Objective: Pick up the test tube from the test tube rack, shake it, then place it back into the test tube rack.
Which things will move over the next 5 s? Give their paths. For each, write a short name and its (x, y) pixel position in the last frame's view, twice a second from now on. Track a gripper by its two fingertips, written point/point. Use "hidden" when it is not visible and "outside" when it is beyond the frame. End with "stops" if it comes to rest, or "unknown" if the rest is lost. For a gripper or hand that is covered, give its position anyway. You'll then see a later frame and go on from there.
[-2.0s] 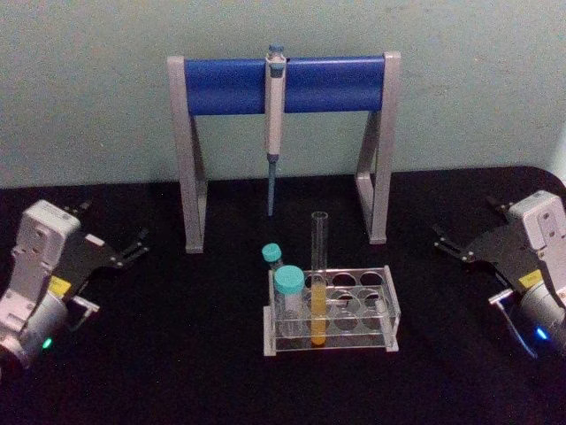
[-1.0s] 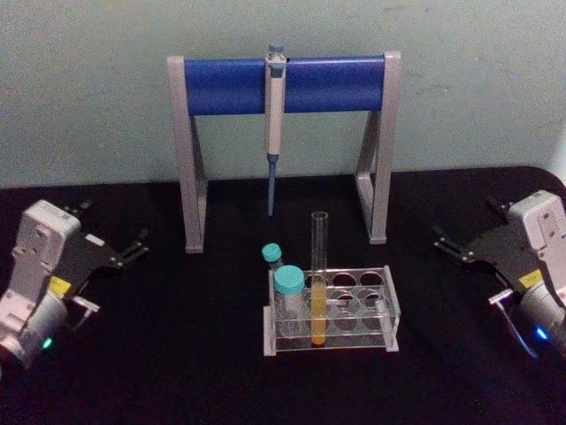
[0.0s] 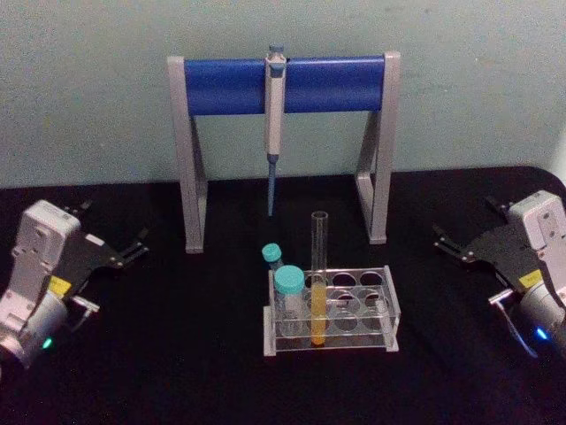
robot's right gripper: (439, 227)/(490, 199) (439, 227)/(490, 199) (441, 235)/(491, 207) (410, 258)/(458, 228) (362, 268)/(403, 237) (326, 270)/(360, 238) (306, 256)/(338, 226) (298, 257)/(330, 227) (300, 260)/(332, 231) (300, 261)/(332, 232) (304, 257)/(327, 234)

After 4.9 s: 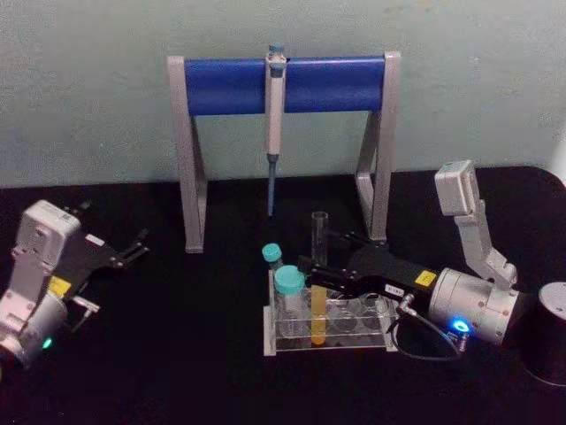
glass test tube with orange liquid: (319, 279) (320, 278) (324, 276) (322, 273) (321, 269) (327, 242) (334, 199) (340, 190) (348, 206) (350, 213) (340, 188)
robot's right gripper: (302, 258)/(329, 233) (311, 251)/(322, 240) (314, 249)/(321, 242) (310, 250)/(318, 242) (306, 249)/(314, 239) (315, 219)/(323, 209) (325, 171)/(335, 162) (334, 162)/(343, 153) (369, 178)/(379, 169) (333, 191)/(342, 181) (331, 164)/(340, 155)

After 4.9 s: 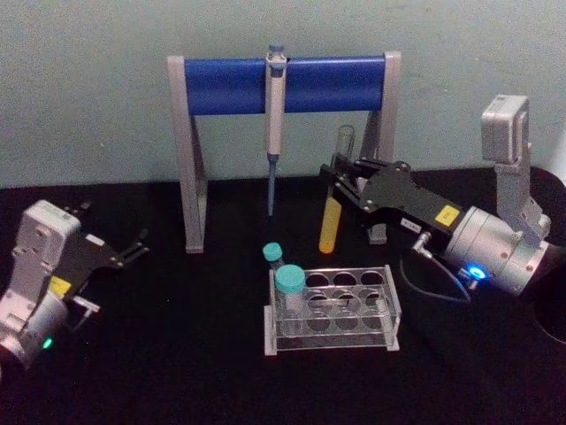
glass test tube with orange liquid: (336, 189) (354, 184) (369, 198) (351, 204) (344, 190) (355, 186) (364, 203) (370, 213) (364, 195) (358, 176) (357, 175)
robot's right gripper: (328, 165)/(337, 157) (339, 161)/(349, 153) (368, 171)/(378, 163) (334, 189)/(343, 180) (336, 158)/(346, 150) (347, 155)/(357, 147) (376, 169)/(387, 160) (352, 194)/(361, 184) (337, 157)/(347, 148) (348, 149)/(359, 141) (349, 151)/(360, 143)

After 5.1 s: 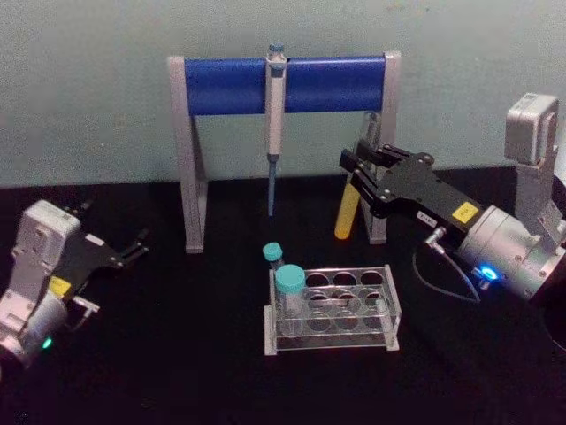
glass test tube with orange liquid: (357, 175) (351, 188) (337, 218) (330, 230) (326, 239) (325, 246) (324, 254) (321, 267) (320, 272) (319, 276) (318, 278)
robot's right gripper: (349, 151)/(359, 143) (342, 164)/(352, 156) (327, 193)/(336, 184) (320, 206)/(329, 197) (316, 214)/(324, 205) (315, 222)/(323, 213) (313, 231)/(321, 222) (310, 242)/(318, 233) (309, 250)/(317, 241) stops

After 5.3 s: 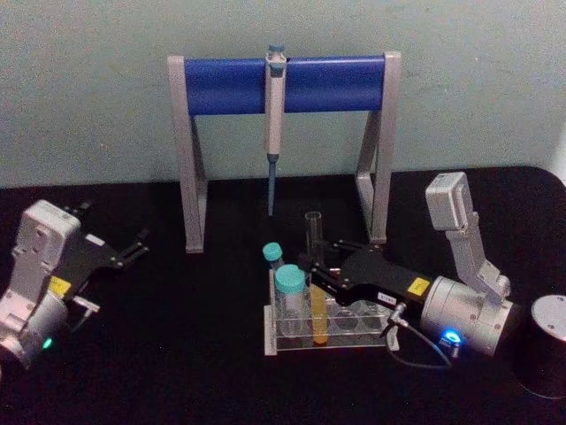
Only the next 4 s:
robot's right gripper: (304, 255)/(316, 243) (296, 262)/(323, 235) (293, 266)/(327, 232) (303, 228)/(339, 190) (365, 178)/(417, 147) (401, 216)/(456, 199) (406, 256)/(458, 242) (405, 265)/(456, 252) (405, 264)/(456, 251)

